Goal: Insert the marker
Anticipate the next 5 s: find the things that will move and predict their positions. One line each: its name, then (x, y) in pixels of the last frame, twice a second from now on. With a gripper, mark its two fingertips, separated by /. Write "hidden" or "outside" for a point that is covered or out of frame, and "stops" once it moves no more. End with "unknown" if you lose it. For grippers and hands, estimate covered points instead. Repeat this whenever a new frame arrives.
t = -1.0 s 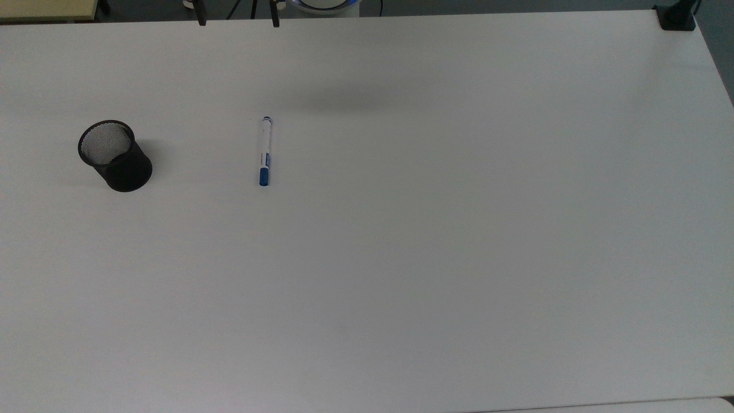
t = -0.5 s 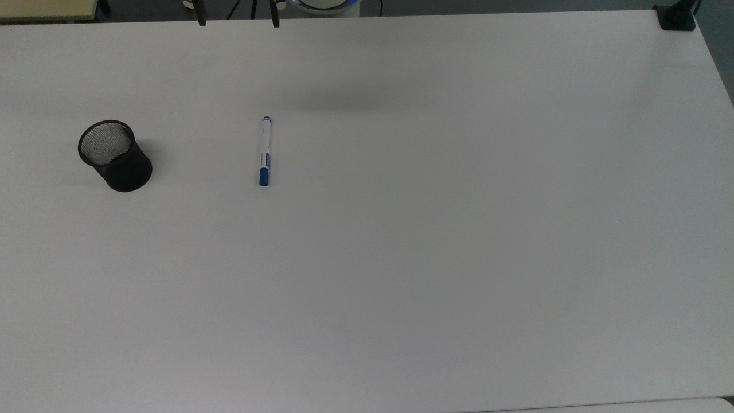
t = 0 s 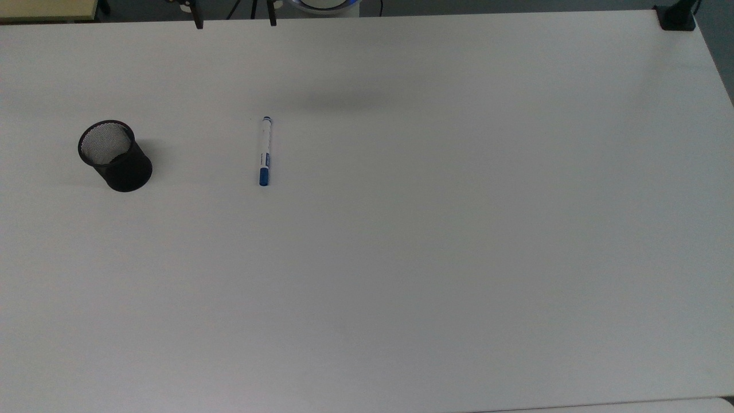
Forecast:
blue and white marker: (265, 151) (265, 151) (265, 151) (265, 151) (267, 152) (248, 146) (157, 120) (81, 116) (72, 138) (93, 148) (113, 154)
gripper: (204, 22)/(270, 19) (195, 59)/(255, 52) (212, 130)/(265, 129) (218, 168)/(268, 171) (250, 181)/(273, 183) (262, 186)/(271, 187) (162, 143)/(172, 146) (34, 121)/(45, 124) (33, 149)/(42, 153) (62, 159)/(71, 164) (57, 153)/(84, 166)

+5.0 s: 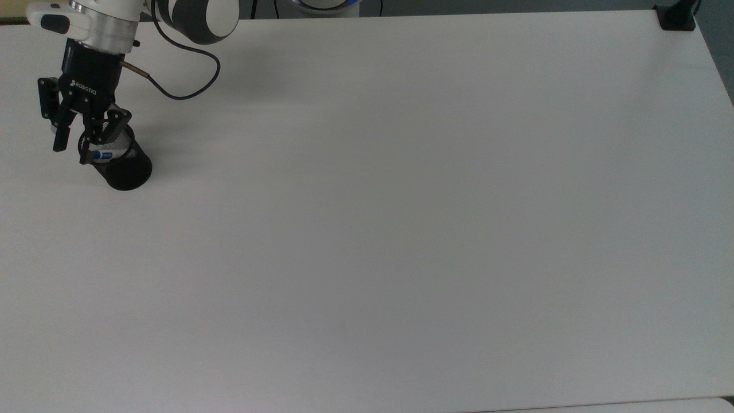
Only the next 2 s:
gripper: (59, 155)/(83, 166) (43, 124)/(95, 144) (67, 63)/(125, 72) (162, 14)/(219, 17) (192, 20)/(257, 30)

